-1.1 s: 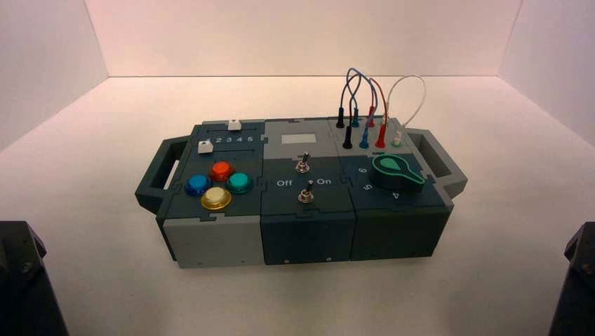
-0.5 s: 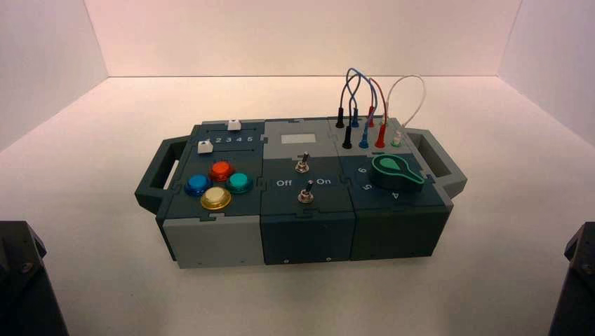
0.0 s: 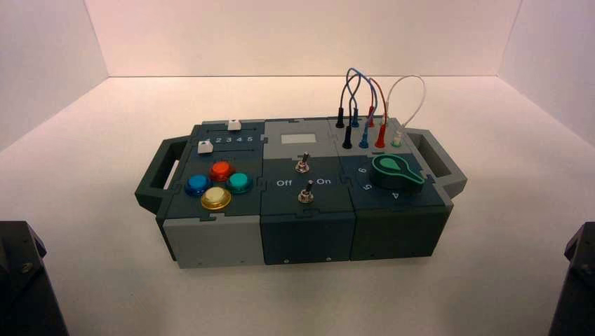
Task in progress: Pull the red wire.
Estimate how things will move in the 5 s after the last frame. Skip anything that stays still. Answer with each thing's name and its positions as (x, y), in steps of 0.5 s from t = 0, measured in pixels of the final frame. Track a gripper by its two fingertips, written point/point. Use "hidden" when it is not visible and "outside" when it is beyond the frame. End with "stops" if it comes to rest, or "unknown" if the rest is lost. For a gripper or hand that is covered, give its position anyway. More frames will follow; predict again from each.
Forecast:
red wire: (378, 112) (378, 112) (378, 112) (378, 112) (378, 112) (378, 112) (378, 112) (378, 102) (378, 100) (378, 104) (378, 109)
robot's left gripper: outside outside (220, 9)/(220, 9) (222, 7)/(222, 7) (221, 0)/(221, 0) outside outside stops
robot's right gripper: outside (441, 38)/(468, 48) (398, 92)/(443, 102) (370, 127)/(413, 128) (368, 131)/(409, 128) (364, 132)/(398, 128) (376, 132)/(387, 130) (381, 107)/(392, 106) (362, 92)/(401, 88) (381, 44)/(423, 44) (371, 89)/(412, 87)

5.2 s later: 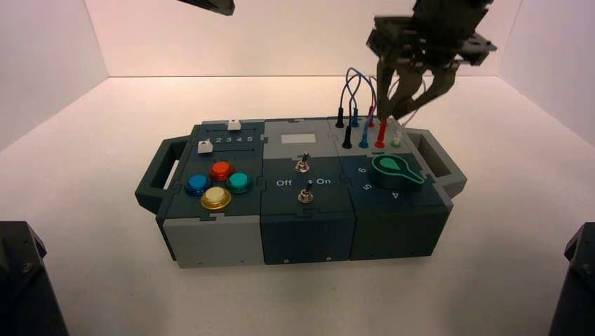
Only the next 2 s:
red wire: (378, 110) (378, 110) (375, 99) (373, 92) (373, 94)
robot's left gripper: (227, 2)/(227, 2) outside outside outside outside
robot's right gripper: (370, 110)/(412, 108) (370, 126)/(397, 123) (378, 112)/(384, 112) (378, 89)/(382, 89) (366, 98)/(389, 95)

